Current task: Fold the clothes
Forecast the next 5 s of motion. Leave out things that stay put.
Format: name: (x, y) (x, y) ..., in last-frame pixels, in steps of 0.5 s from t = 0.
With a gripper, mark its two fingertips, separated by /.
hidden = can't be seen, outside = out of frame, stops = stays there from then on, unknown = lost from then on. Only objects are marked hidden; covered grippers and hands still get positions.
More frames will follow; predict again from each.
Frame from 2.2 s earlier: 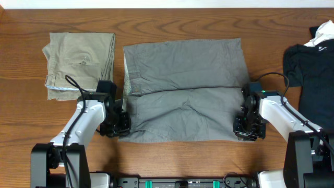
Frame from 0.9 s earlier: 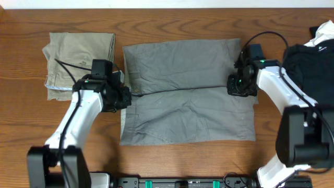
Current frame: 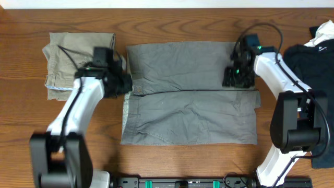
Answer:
grey shorts: (189, 93) (189, 93) (189, 93) (191, 90) (193, 87) (191, 79) (189, 73) (189, 73) (189, 73) (189, 73) (190, 78)
robot's left gripper: (129, 87)/(130, 87) (130, 69)/(131, 69) (134, 80)/(134, 80) (140, 80)/(140, 80) (139, 79)/(139, 79) (138, 65)/(139, 65) (133, 58)/(135, 59) (119, 57)/(122, 57) (122, 74)/(125, 74) stops
robot's right gripper: (223, 84)/(233, 85) (228, 69)/(230, 69) (229, 76)/(229, 76) (228, 72)/(228, 72) (227, 68)/(227, 68) (224, 59)/(227, 59) (221, 55)/(231, 55) (256, 57)/(269, 61) (241, 84)/(250, 87) (237, 102)/(242, 103) (236, 126)/(242, 128)

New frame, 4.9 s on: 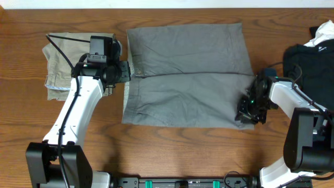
grey shorts: (188, 76) (193, 83) stops
robot's left gripper: (122, 72)/(126, 72) (122, 72)/(126, 72) (122, 74)/(126, 73) (123, 76)/(126, 76) (123, 91)/(131, 90) (133, 88)/(142, 88) (134, 87)/(142, 87) (137, 86)/(145, 87) (137, 89)/(143, 89) (138, 92)/(139, 92) (135, 93)/(135, 93)
robot's right gripper: (237, 121)/(241, 123) (238, 136)/(245, 140) (247, 88)/(255, 91) (253, 79)/(260, 82) (248, 84)/(256, 87) (252, 84)/(261, 86) stops

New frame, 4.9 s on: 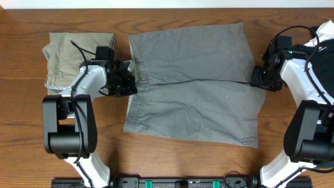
grey shorts: (193, 85) (187, 86) (187, 86) (186, 87) (185, 88) (185, 88) (186, 88) (197, 84) (201, 82) stops
robot's left gripper: (136, 92)/(137, 92) (130, 95)/(131, 95) (129, 95)/(130, 95) (128, 99)/(129, 99) (121, 74)/(124, 74) (134, 74)/(138, 74) (143, 83)/(146, 82) (144, 72)/(147, 72) (134, 57)/(138, 57) (122, 76)/(126, 76) (126, 61)/(127, 61)
robot's right gripper: (252, 84)/(262, 86) (247, 82)/(258, 85) (244, 89)/(244, 89) (243, 96)/(243, 96) (242, 62)/(244, 62) (238, 69)/(238, 69) (239, 74)/(239, 74) (250, 69)/(253, 70) (246, 62)/(258, 64) (251, 69)/(266, 73) (250, 70)/(270, 77)

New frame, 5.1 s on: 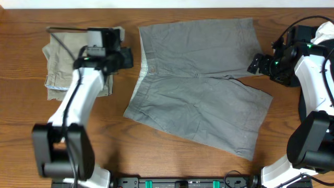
robot's left gripper: (131, 55)/(132, 55) (153, 59)/(154, 59) (147, 62)/(148, 62) (141, 61)/(142, 61) (138, 60)/(139, 59) (124, 52)/(129, 51) (119, 87)/(125, 86) (119, 90)/(126, 88) (122, 92)/(129, 91) stops
robot's right gripper: (249, 69)/(271, 78) (248, 70)/(271, 79) (248, 70)/(271, 79) (248, 70)/(271, 79) (248, 70)/(271, 79) (248, 70)/(271, 79) (247, 76)/(266, 84) (237, 107)/(251, 115) (237, 139)/(254, 154) (237, 143)/(251, 159) (237, 144)/(248, 159)

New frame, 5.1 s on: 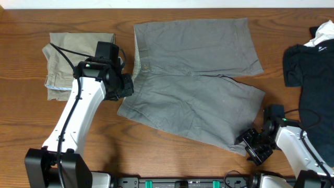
grey shorts: (195, 80) (195, 80) (195, 80) (195, 80) (195, 80) (195, 80) (195, 80) (195, 80) (195, 80) (193, 78) (188, 77)
robot's left gripper: (123, 93)/(130, 91) (123, 93)/(130, 91) (123, 93)/(130, 91) (123, 94)/(130, 93) (120, 109)/(130, 104) (117, 119)/(130, 110) (117, 118)/(131, 107) (119, 119)/(130, 109) (124, 115)/(125, 114) (123, 112)/(123, 112) (118, 120)/(118, 120)
robot's right gripper: (237, 144)/(247, 159) (238, 145)/(247, 158) (237, 144)/(241, 150) (239, 145)/(239, 146) (238, 144)/(239, 146) (238, 141)/(239, 144) (238, 141)/(239, 144) (238, 141)/(239, 143) (238, 140)/(238, 140) (244, 136)/(244, 136) (253, 115)/(253, 115)

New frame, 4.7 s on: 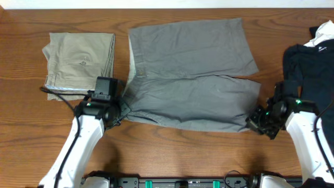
grey shorts: (192, 76) (185, 77) (187, 64) (188, 59) (187, 58) (187, 57) (187, 57) (187, 57) (187, 57) (187, 56) (187, 55)
robot's left gripper: (121, 113)/(121, 113) (117, 119)/(117, 119) (118, 81)/(118, 81) (120, 54)/(121, 54) (119, 47)/(120, 47) (125, 51)/(127, 50) (113, 23)/(122, 21) (125, 52)/(126, 52) (140, 59)/(140, 59) (145, 56)/(145, 56) (146, 48)/(146, 48)
robot's right gripper: (248, 125)/(248, 125) (256, 107)/(256, 107) (263, 75)/(263, 75) (257, 45)/(257, 45) (242, 32)/(242, 32) (229, 37)/(237, 39) (224, 17)/(241, 20) (225, 31)/(227, 31) (210, 47)/(210, 47) (205, 38)/(205, 38) (211, 31)/(211, 31)

